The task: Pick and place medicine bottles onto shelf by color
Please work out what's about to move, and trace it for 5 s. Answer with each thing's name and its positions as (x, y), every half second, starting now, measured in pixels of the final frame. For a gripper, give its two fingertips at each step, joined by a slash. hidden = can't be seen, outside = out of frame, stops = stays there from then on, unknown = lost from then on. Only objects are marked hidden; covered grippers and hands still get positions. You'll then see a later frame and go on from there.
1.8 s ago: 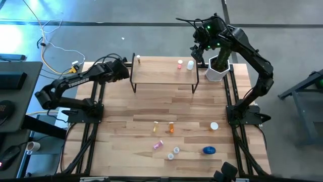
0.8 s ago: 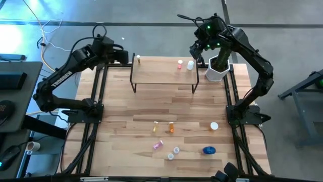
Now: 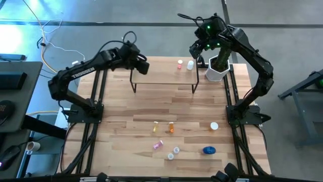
robot's left gripper: (141, 63)/(144, 65) (138, 67)/(141, 68) (137, 68)/(140, 69) (137, 68)/(140, 69) (136, 68)/(141, 71) (135, 66)/(141, 70) (133, 63)/(139, 67) (133, 66)/(138, 71) (138, 80)/(141, 85) (141, 93)/(144, 99) (140, 98)/(143, 104)
robot's right gripper: (190, 48)/(195, 43) (190, 48)/(195, 43) (190, 48)/(195, 43) (190, 48)/(195, 43) (190, 48)/(195, 43) (190, 48)/(195, 44) (189, 49)/(194, 45) (184, 56)/(189, 52) (179, 68)/(183, 64) (178, 91)/(182, 86) (179, 112)/(183, 107)

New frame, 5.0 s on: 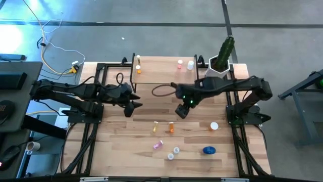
orange pill bottle with white cap: (172, 127) (172, 127) (172, 127) (172, 127) (172, 127) (172, 127) (172, 127) hidden hidden (149, 90) (148, 76)
robot's left gripper: (140, 98)/(143, 104) (139, 97)/(142, 103) (134, 95)/(137, 102) (133, 92)/(135, 99) (133, 92)/(135, 99) (133, 92)/(135, 99) (133, 92)/(135, 99) (133, 92)/(135, 99) (130, 87)/(133, 94) (129, 82)/(132, 89) (128, 79)/(131, 86)
robot's right gripper: (179, 112)/(183, 107) (175, 117)/(180, 114) (166, 116)/(171, 113) (162, 118)/(167, 115) (166, 122)/(172, 120) (168, 124)/(175, 122) (169, 125)/(175, 123) (170, 125)/(173, 124) (165, 117)/(168, 116) (152, 98)/(154, 97) (144, 75)/(146, 73)

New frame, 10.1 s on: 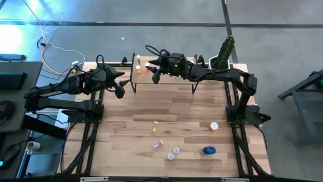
robot's left gripper: (125, 74)/(130, 80) (128, 78)/(131, 85) (132, 87)/(134, 94) (134, 94)/(134, 101) stops
robot's right gripper: (146, 67)/(148, 62) (156, 83)/(158, 80) (169, 105)/(171, 101) (186, 121)/(188, 116) (203, 133)/(204, 127) (218, 144)/(218, 138) (220, 147)/(221, 141) (216, 153)/(216, 144) (212, 156)/(212, 146) (209, 155)/(209, 147) (206, 154)/(207, 149)

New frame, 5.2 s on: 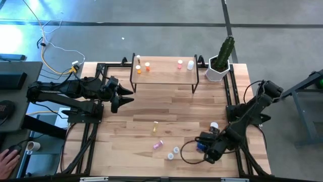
wide bottle with blue oval lid: (203, 147) (191, 131) (186, 111) (185, 90) (192, 72) (189, 73) stops
robot's left gripper: (134, 93)/(134, 100) (134, 93)/(134, 100) (133, 93)/(134, 100) (133, 90)/(134, 96) (132, 86)/(135, 93) (131, 81)/(134, 88) stops
robot's right gripper: (202, 151)/(204, 145) (191, 134)/(193, 129) (183, 113)/(185, 109) (185, 93)/(187, 89) (192, 75)/(193, 70) (189, 76)/(190, 71) (190, 78)/(190, 72) (189, 77)/(190, 70) (188, 73)/(189, 65) (186, 73)/(188, 66) (185, 87)/(188, 81)

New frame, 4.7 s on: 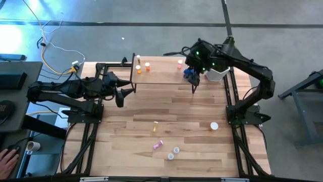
robot's left gripper: (132, 83)/(135, 89) (133, 84)/(136, 90) (141, 95)/(143, 102) (145, 105)/(147, 112) (147, 116)/(151, 121) (149, 123)/(153, 127) (149, 125)/(154, 129) (151, 125)/(156, 129) (151, 125)/(156, 130) (150, 125)/(152, 128) (150, 128)/(152, 130)
robot's right gripper: (185, 78)/(188, 70) (186, 92)/(190, 86) (194, 101)/(201, 96) (203, 103)/(210, 98) (203, 104)/(210, 98) (203, 104)/(210, 98) stops

